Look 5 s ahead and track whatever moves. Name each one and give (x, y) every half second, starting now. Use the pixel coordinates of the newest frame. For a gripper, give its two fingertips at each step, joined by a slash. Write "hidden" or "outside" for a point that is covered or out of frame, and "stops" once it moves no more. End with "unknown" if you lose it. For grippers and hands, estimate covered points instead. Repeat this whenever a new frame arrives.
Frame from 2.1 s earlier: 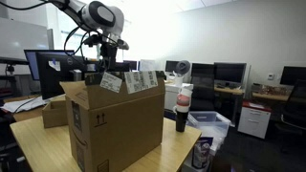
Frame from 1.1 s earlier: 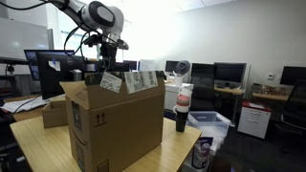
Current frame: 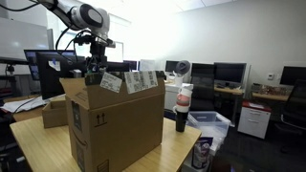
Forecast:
black robot gripper: (89, 75)/(102, 76) (81, 82)/(95, 83) (73, 90)/(87, 90) (67, 98)/(80, 99) (64, 108)/(76, 109) (65, 112)/(77, 113) (67, 115)/(78, 116) (67, 115)/(78, 116) (66, 115)/(77, 116) (65, 115)/(76, 116) (65, 117)/(76, 118)

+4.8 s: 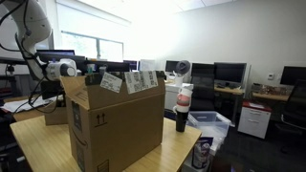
small shallow cardboard box: (66, 109) (67, 110) (67, 111) (67, 111) (65, 112) (63, 114) stops
black robot gripper: (64, 116)/(75, 117) (66, 118)/(76, 119) (67, 119)/(76, 120) (68, 120)/(75, 121) (67, 120)/(74, 121) (66, 121)/(72, 121) (67, 118)/(74, 119) (68, 115)/(76, 116) (69, 112)/(78, 113) (68, 109)/(80, 110) (65, 111)/(78, 112)

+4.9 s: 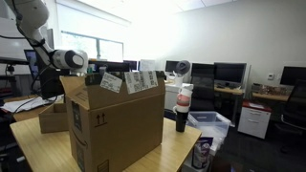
black robot gripper: (66, 110)/(79, 111) (62, 115)/(75, 116) (61, 118)/(74, 118) (61, 120)/(74, 121) (62, 122)/(74, 123) (63, 124)/(75, 125) (65, 124)/(74, 125) (67, 125)/(72, 125) (67, 124)/(72, 125) (68, 119)/(74, 119) (74, 104)/(79, 104)

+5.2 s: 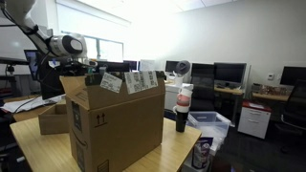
small blue object: hidden (96, 66) (120, 51) hidden hidden hidden hidden hidden hidden hidden hidden
black robot gripper: (76, 97)/(82, 97) (93, 67)/(99, 66) (117, 54)/(123, 51) (118, 62)/(122, 60) (118, 70)/(122, 69) (114, 72)/(118, 71) (107, 69)/(111, 68) (96, 75)/(100, 74) (79, 93)/(85, 91) (74, 102)/(80, 99) (70, 108)/(77, 105)

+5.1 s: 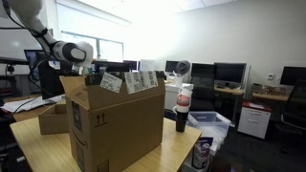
black robot gripper: (70, 109)/(76, 106) (69, 110)/(76, 107) (67, 110)/(74, 107) (63, 108)/(70, 110) (65, 111)/(72, 112) (68, 115)/(75, 114) (71, 118)/(77, 117) (72, 119)/(77, 117) (72, 120)/(77, 119) (72, 121)/(75, 120) (71, 122)/(74, 121)

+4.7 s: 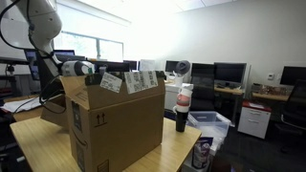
small shallow cardboard box: (65, 113) (65, 113) (64, 113) (64, 112) (64, 112) (63, 113) (57, 119) stops
black robot gripper: (71, 122)/(75, 121) (70, 122)/(74, 121) (70, 123)/(73, 122) (69, 123)/(72, 122) (68, 123)/(71, 122) (67, 121)/(71, 120) (65, 117)/(69, 117) (63, 116)/(72, 116) (60, 117)/(73, 118) (59, 118)/(73, 119) (62, 117)/(73, 118)

